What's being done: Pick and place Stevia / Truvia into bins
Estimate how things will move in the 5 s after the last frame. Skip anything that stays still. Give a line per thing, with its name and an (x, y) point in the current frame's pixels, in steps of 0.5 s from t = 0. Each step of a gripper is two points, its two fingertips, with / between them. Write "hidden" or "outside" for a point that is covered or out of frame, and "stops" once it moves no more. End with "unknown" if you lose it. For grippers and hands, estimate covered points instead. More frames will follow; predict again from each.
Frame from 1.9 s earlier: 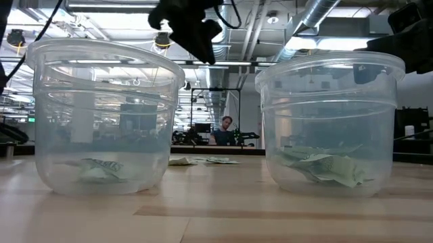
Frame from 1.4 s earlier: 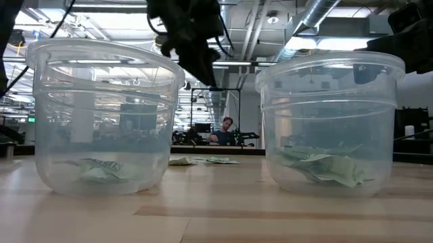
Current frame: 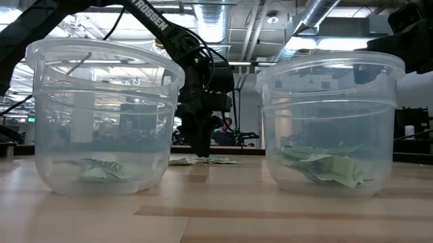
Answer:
green stevia packet: (202, 159) (202, 159) (202, 159) (202, 159) (202, 154) (201, 149) (196, 117) (191, 110) (176, 103) (149, 87) (128, 60)
robot's left gripper: (208, 156)/(202, 156) (208, 158)/(202, 159) (204, 167)/(198, 167) (203, 167)/(199, 167) (202, 167)/(200, 167) (199, 155)/(198, 154) (197, 117)/(196, 116) (194, 109)/(193, 108) (172, 98)/(169, 96) (143, 77)/(139, 74) (122, 58)/(117, 54)

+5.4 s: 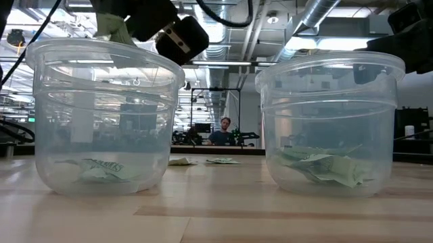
green stevia packet: (118, 37) (118, 22) (124, 23) (121, 76) (115, 142) (117, 151) (119, 160) (120, 167) stops
robot's left gripper: (114, 39)/(108, 34) (103, 13)/(95, 7) (116, 20)/(108, 15) (115, 21)/(107, 16) (127, 36)/(108, 23) (123, 43)/(96, 27) (148, 20)/(128, 7) (200, 48)/(190, 43) (222, 60)/(216, 58) (234, 95)/(230, 95) (237, 124)/(234, 125)

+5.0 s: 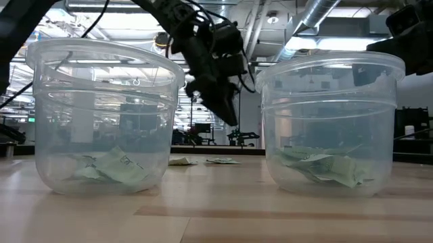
robot's left gripper: (237, 124)/(234, 125) (231, 147)/(228, 148) (227, 148)/(225, 148) (225, 149)/(223, 149) (231, 146)/(229, 147) (233, 146)/(232, 146) (227, 152)/(226, 153) (225, 163)/(223, 164) stops

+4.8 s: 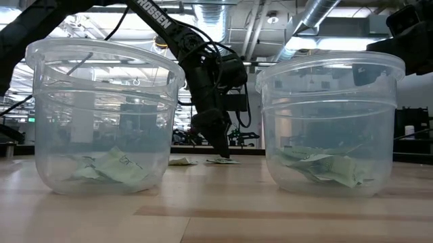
green stevia packet: (221, 159) (220, 159) (217, 145) (212, 105) (205, 91) (198, 77) (185, 54) (162, 28) hidden (128, 2) (134, 6)
robot's left gripper: (222, 165)/(222, 165) (224, 164)/(224, 164) (225, 146)/(225, 146) (217, 99)/(216, 99) (211, 80)/(211, 79) (203, 78)/(203, 77) (192, 56)/(192, 55) (167, 27)/(166, 27) outside outside (141, 3)/(139, 1)

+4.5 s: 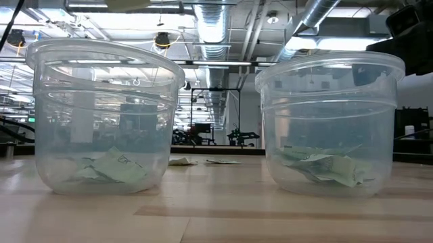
green stevia packet: (128, 2) (135, 6) (134, 38) (123, 113) (116, 159) stops
robot's left gripper: outside (141, 5)/(139, 3) (142, 8)/(140, 6) (145, 13)/(135, 2) (170, 42)/(165, 38) (200, 76)/(198, 75) (222, 83)/(222, 81) (231, 122)/(231, 122) (230, 148)/(229, 148) (223, 151)/(222, 151) (222, 151)/(221, 152)

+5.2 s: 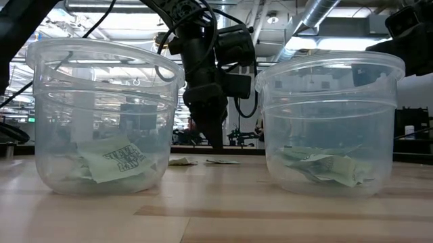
green stevia packet: (223, 162) (223, 162) (223, 163) (223, 163) (224, 162) (222, 131) (220, 92) (192, 52) (146, 11) (124, 3) (106, 3)
robot's left gripper: (222, 151)/(220, 152) (222, 151)/(220, 152) (224, 161)/(222, 162) (223, 163)/(221, 165) (222, 164)/(220, 166) (221, 165)/(221, 165) (222, 113)/(222, 113) (176, 45)/(175, 44) (139, 9)/(137, 8) outside (106, 4)/(103, 2)

